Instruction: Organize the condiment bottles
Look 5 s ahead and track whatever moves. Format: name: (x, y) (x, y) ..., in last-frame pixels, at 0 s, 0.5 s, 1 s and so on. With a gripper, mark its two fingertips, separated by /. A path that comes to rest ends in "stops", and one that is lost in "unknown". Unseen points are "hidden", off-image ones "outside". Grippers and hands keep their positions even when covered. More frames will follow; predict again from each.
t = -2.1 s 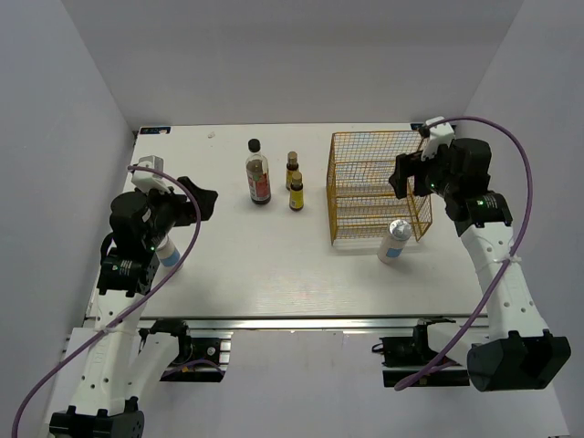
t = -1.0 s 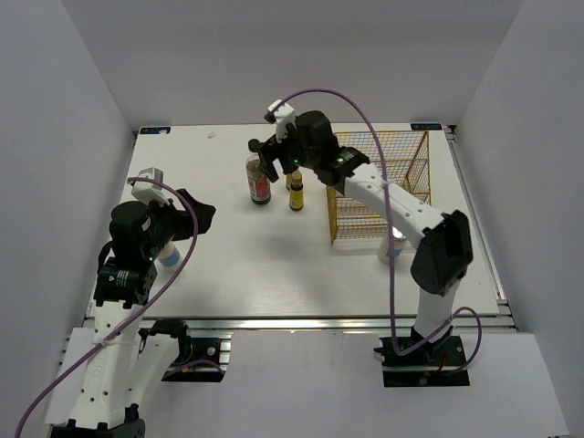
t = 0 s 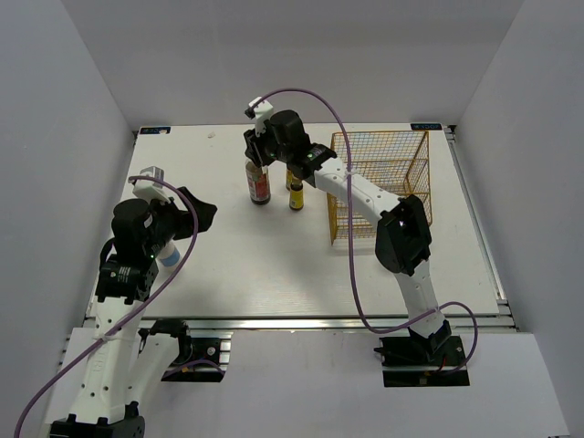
tall clear bottle with red label and black cap: (258, 175) (251, 164) (275, 137) (328, 107) (379, 105) (406, 111) (408, 120) (401, 139) (399, 156) (397, 162) (396, 166)
robot's left gripper: (191, 211)/(214, 206) (191, 211)/(215, 206) (195, 212)/(218, 207) (200, 213)/(222, 209) (204, 211)/(226, 208) stops
robot's right gripper: (246, 153)/(255, 147) (242, 140)/(250, 133) (261, 104)/(271, 97) (317, 53)/(331, 44) (393, 51)/(408, 47) (411, 64)/(425, 62) (410, 69)/(423, 67) (409, 101)/(421, 99) (404, 125)/(416, 123) (401, 131)/(412, 129) (394, 132)/(416, 127)

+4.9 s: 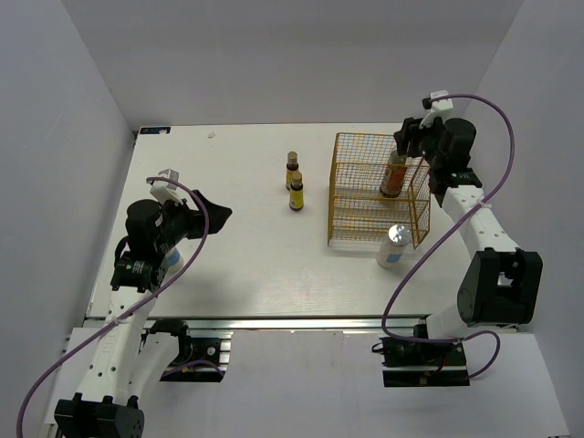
white shaker with blue label and silver lid: (393, 246) (393, 246) (393, 246) (393, 246) (393, 246) (393, 246) (393, 246) (393, 246) (384, 250) (371, 203) (382, 176)
robot's left gripper: (209, 212)/(230, 209) (210, 212)/(231, 209) (227, 208)/(231, 208) (244, 199)/(261, 198) (253, 198)/(274, 197) (246, 207)/(270, 206) (240, 215)/(264, 214) (236, 217)/(260, 216) stops
robot's right gripper: (396, 133)/(414, 129) (392, 120)/(422, 107) (359, 150)/(361, 146) (331, 201)/(342, 182) (358, 214)/(380, 195) (389, 237)/(417, 226) (386, 244)/(414, 236) (383, 243)/(408, 236) (379, 245)/(397, 238) (369, 198)/(385, 186) (378, 169)/(398, 159)

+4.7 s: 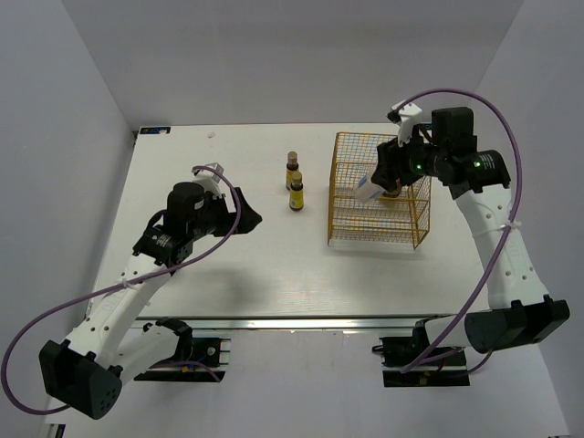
white shaker with blue label and silver lid: (375, 183) (388, 171) (390, 179) (387, 197) stops
white shaker with blue label and silver lid: hidden hidden hidden hidden (166, 250) (166, 250) (166, 250) (167, 249) (191, 232) (272, 184) (338, 171)
robot's left gripper: (235, 219)/(260, 217) (234, 219)/(259, 217) (231, 219)/(256, 217) (228, 220)/(254, 218) (204, 222)/(233, 215) (186, 225)/(195, 220) (157, 266)/(182, 247) (150, 251)/(173, 236) (161, 240)/(180, 229) (254, 172)/(274, 168) (325, 156)/(344, 159)
robot's right gripper: (373, 178)/(392, 166) (382, 164)/(403, 155) (381, 173)/(401, 164) (379, 188)/(397, 179) (378, 188)/(402, 177) (382, 177)/(388, 171) (364, 198)/(378, 182) (363, 196)/(377, 179) (367, 192)/(377, 181) (379, 166)/(379, 166) (398, 160)/(398, 160)

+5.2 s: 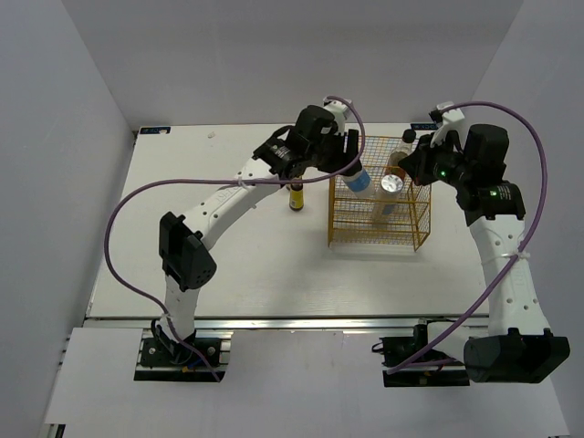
white shaker with blue label and silver lid: (356, 178) (353, 187) (353, 194) stops
small dark bottle with yellow label: (297, 192) (297, 192) hidden hidden (297, 192) (297, 192) (297, 192) (296, 192) (294, 192) (319, 184) (382, 212)
robot's left gripper: (340, 162)/(360, 166) (340, 172)/(360, 180) (344, 180)/(364, 190) (347, 168)/(371, 179) (266, 147)/(270, 147) (222, 216)/(246, 208) (215, 225)/(239, 214) (212, 229)/(235, 217) (211, 229)/(235, 218) (218, 222)/(244, 213) (235, 217)/(262, 212)
robot's right gripper: (400, 161)/(400, 161) (400, 166)/(400, 166) (398, 171)/(398, 171) (398, 170)/(398, 170) (351, 187)/(362, 172) (299, 182)/(315, 166) (290, 186)/(309, 174) (291, 182)/(301, 176) (285, 180)/(291, 174) (324, 174)/(329, 164) (381, 201)/(390, 194)

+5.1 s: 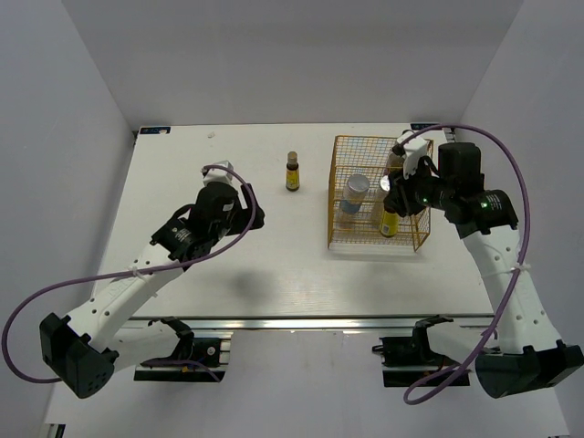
small dark bottle with yellow label: (292, 172) (292, 172) (292, 172) (292, 172) (292, 172) (292, 172) (292, 172) (293, 172) (287, 173) (319, 189) (350, 204)
robot's left gripper: (235, 217)/(262, 213) (235, 215)/(261, 210) (235, 216)/(262, 210) (239, 216)/(266, 211) (264, 189)/(286, 188) (280, 165)/(305, 167) (279, 162)/(298, 163) (289, 158)/(298, 158) (281, 161)/(291, 162) (309, 157)/(318, 160) (347, 181)/(355, 185)
robot's right gripper: (385, 200)/(394, 193) (398, 194)/(408, 189) (393, 205)/(403, 201) (387, 209)/(404, 202) (394, 205)/(417, 193) (400, 205)/(426, 190) (397, 208)/(422, 193) (396, 207)/(421, 193) (398, 203)/(421, 191) (409, 192)/(409, 192) (410, 192)/(410, 192)

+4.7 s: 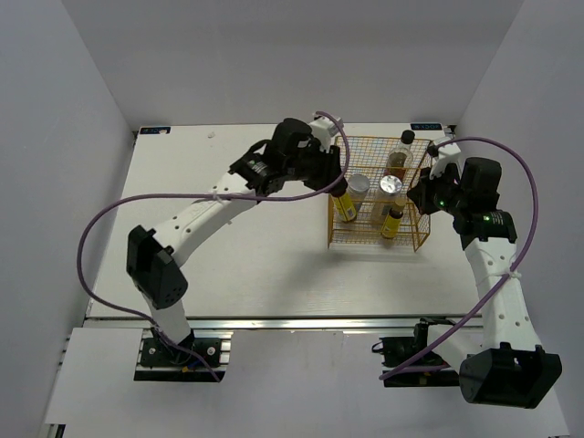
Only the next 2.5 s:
small dark bottle with yellow label: (342, 200) (357, 207) (353, 214) stops
robot's left gripper: (338, 180)/(346, 183) (358, 184)/(367, 188) (355, 199)/(363, 205) (352, 202)/(366, 212) (349, 197)/(371, 211) (293, 153)/(325, 161)
robot's right gripper: (409, 192)/(409, 192) (411, 191)/(411, 191) (411, 192)/(411, 192) (411, 193)/(411, 193) (411, 193)/(411, 193) (398, 197)/(427, 190)

